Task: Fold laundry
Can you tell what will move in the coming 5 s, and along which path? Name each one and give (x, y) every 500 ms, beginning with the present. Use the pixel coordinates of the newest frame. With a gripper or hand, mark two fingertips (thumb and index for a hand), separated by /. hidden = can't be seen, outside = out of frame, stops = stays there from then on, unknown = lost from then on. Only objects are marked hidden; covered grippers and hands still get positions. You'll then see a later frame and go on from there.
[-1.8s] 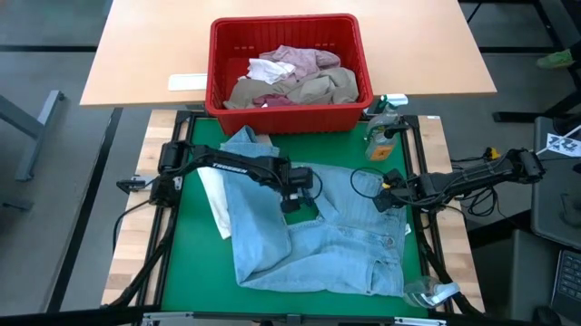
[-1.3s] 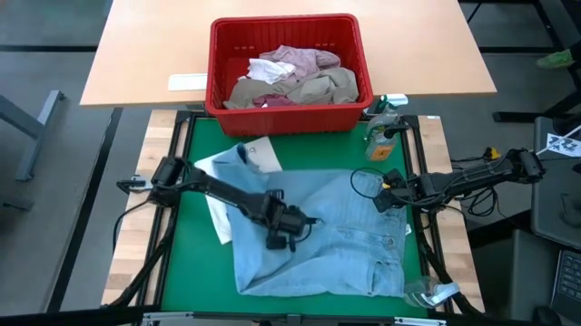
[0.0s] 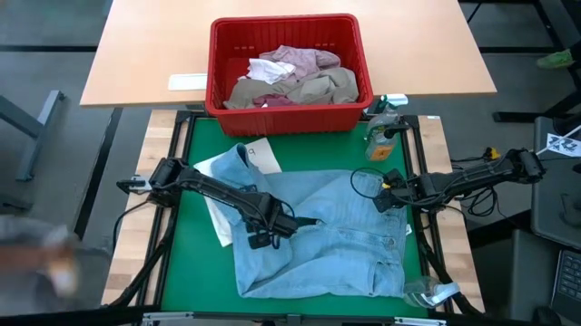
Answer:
light blue jeans: (310, 228) (310, 228) (310, 228) (310, 228) (309, 228) (306, 230) (297, 236) (291, 239) (291, 239) (292, 234) (297, 229)
bottle with orange label: (62, 266) (89, 141) (100, 112) hidden hidden hidden hidden hidden hidden hidden hidden
human hand: (73, 246)/(74, 259) (87, 122)/(93, 134) (95, 85)/(99, 95) outside outside outside outside outside outside outside outside
robot's left gripper: (250, 214)/(252, 221) (239, 218)/(241, 224) (233, 215)/(235, 219) (235, 220)/(235, 220) (240, 220)/(240, 220) (203, 237)/(203, 237) (147, 273)/(147, 273) (130, 279)/(130, 279) (128, 280)/(128, 280) (128, 280)/(128, 280) (158, 272)/(158, 272)
robot's right gripper: (383, 192)/(387, 190) (383, 192)/(386, 190) (383, 192)/(386, 190) (383, 192)/(386, 190) (383, 192)/(386, 190) (384, 189)/(388, 187) (382, 186)/(386, 183) (358, 213)/(358, 209) (360, 230)/(360, 225) (370, 216)/(371, 212) (369, 216)/(370, 212)

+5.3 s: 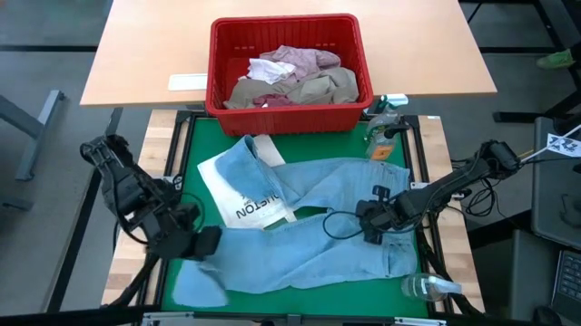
light blue jeans: (301, 227) (307, 226) (309, 224) (310, 223) (310, 223) (310, 223) (310, 223) (310, 223) (311, 223) stops
robot's left gripper: (203, 260)/(203, 260) (242, 261)/(242, 261) (258, 256)/(258, 256) (268, 249)/(268, 249) (268, 247)/(268, 247) (269, 246)/(269, 246) (269, 245)/(269, 245) (269, 246)/(269, 246) (265, 246)/(267, 248) (264, 240)/(266, 243) (250, 266)/(252, 269)
robot's right gripper: (363, 218)/(364, 213) (342, 230)/(342, 225) (331, 251)/(330, 244) (316, 261)/(311, 245) (300, 267)/(295, 251) (296, 273)/(290, 256) (292, 268)/(288, 252) (282, 279)/(280, 273) (287, 283)/(287, 282) (316, 274)/(316, 274) (331, 260)/(331, 260)

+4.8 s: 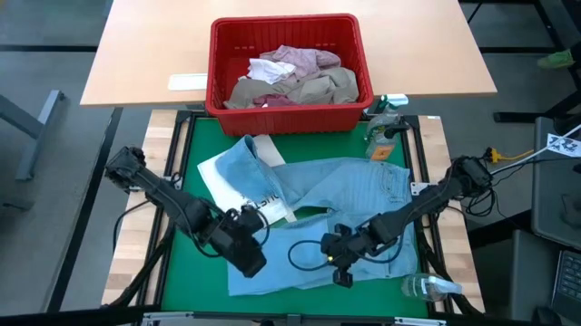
robot's left gripper: (259, 246)/(261, 250) (243, 281)/(245, 284) (233, 270)/(235, 273) (223, 275)/(223, 276) (247, 278)/(247, 278) (236, 286)/(236, 286) (233, 288)/(233, 288) (250, 266)/(250, 266) (252, 263)/(252, 263) (253, 262)/(253, 262) (246, 255)/(246, 255)
robot's right gripper: (327, 263)/(327, 263) (331, 261)/(331, 260) (332, 262)/(332, 262) (335, 263)/(335, 263) (333, 265)/(333, 263) (343, 266)/(344, 256) (348, 260)/(349, 250) (322, 245)/(324, 235) (315, 235)/(318, 226) (315, 242)/(317, 234) (314, 233)/(314, 232)

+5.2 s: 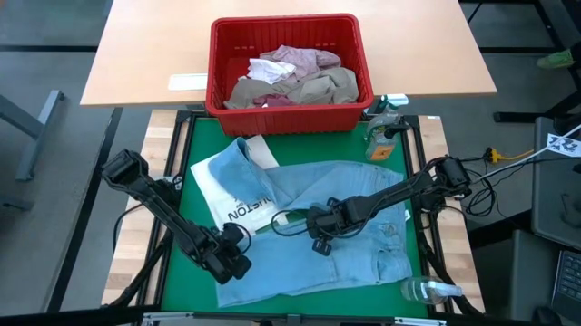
light blue jeans: (310, 227) (310, 227) (310, 227) (310, 227) (310, 227) (310, 227) (309, 227) (309, 226) (312, 226) (321, 226) (324, 226)
white printed tote bag: (239, 188) (239, 188) (239, 188) (239, 188) (239, 188) (239, 188) (239, 188) (239, 188) (241, 188) (247, 186) (251, 185)
robot's left gripper: (240, 253)/(240, 253) (242, 258)/(242, 258) (258, 238)/(258, 238) (257, 202)/(261, 208) (254, 200)/(258, 206) (249, 198)/(254, 204) (249, 199)/(250, 200) (238, 197)/(238, 198) (238, 175)/(239, 175) (249, 161)/(249, 161) (247, 166)/(248, 166)
robot's right gripper: (318, 230)/(319, 228) (318, 230)/(319, 227) (321, 236)/(324, 227) (328, 229)/(330, 219) (351, 206)/(353, 194) (370, 179)/(376, 170) (359, 188)/(366, 182) (355, 193)/(361, 186) (361, 200)/(367, 193) (372, 200)/(378, 193) (377, 199)/(383, 192)

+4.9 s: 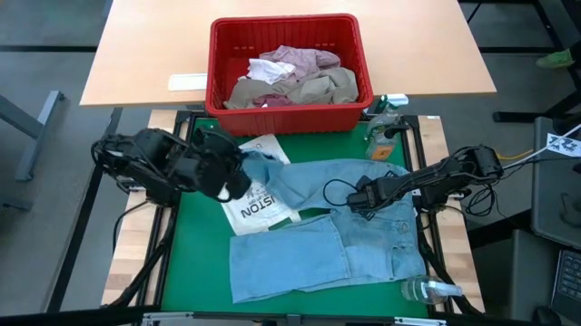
light blue jeans: (325, 226) (322, 227) (318, 227) (316, 227) stops
robot's left gripper: (248, 155)/(248, 155) (237, 213)/(237, 214) (190, 240)/(190, 241) (184, 237)/(186, 239) (178, 240)/(184, 244) (175, 248)/(181, 251) (194, 269)/(200, 271) (187, 263)/(193, 265) (177, 256)/(183, 258) (179, 256)/(185, 258) (184, 255)/(190, 257)

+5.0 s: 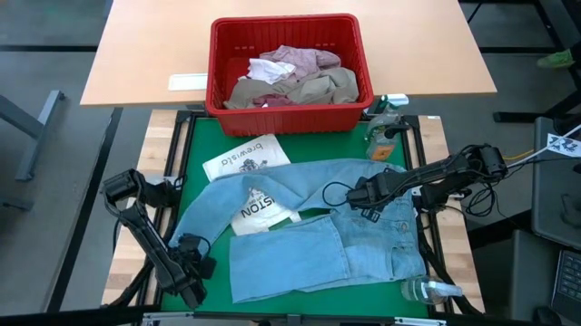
light blue jeans: (311, 229) (311, 229) (312, 229) (313, 227) (316, 227) (319, 226) (324, 227) (330, 227) (333, 227) (336, 227) (338, 227)
white printed tote bag: (251, 185) (251, 185) (251, 185) (251, 185) (251, 185) (251, 185) (251, 185) (255, 185) (260, 184) (266, 183) (270, 183)
robot's left gripper: (184, 255)/(190, 257) (191, 252)/(197, 254) (195, 247)/(201, 249) (198, 243)/(200, 244) (206, 225)/(206, 225) (226, 199)/(226, 199) (238, 177)/(238, 177) (248, 151)/(248, 151) (250, 154)/(250, 154) (240, 200)/(240, 200) (236, 207)/(236, 207)
robot's right gripper: (377, 200)/(381, 191) (377, 200)/(381, 191) (376, 200)/(381, 191) (376, 200)/(381, 191) (386, 206)/(390, 197) (369, 199)/(373, 190) (355, 209)/(360, 201) (375, 219)/(379, 211) (377, 209)/(380, 200) (332, 202)/(334, 193) (305, 197)/(308, 187)

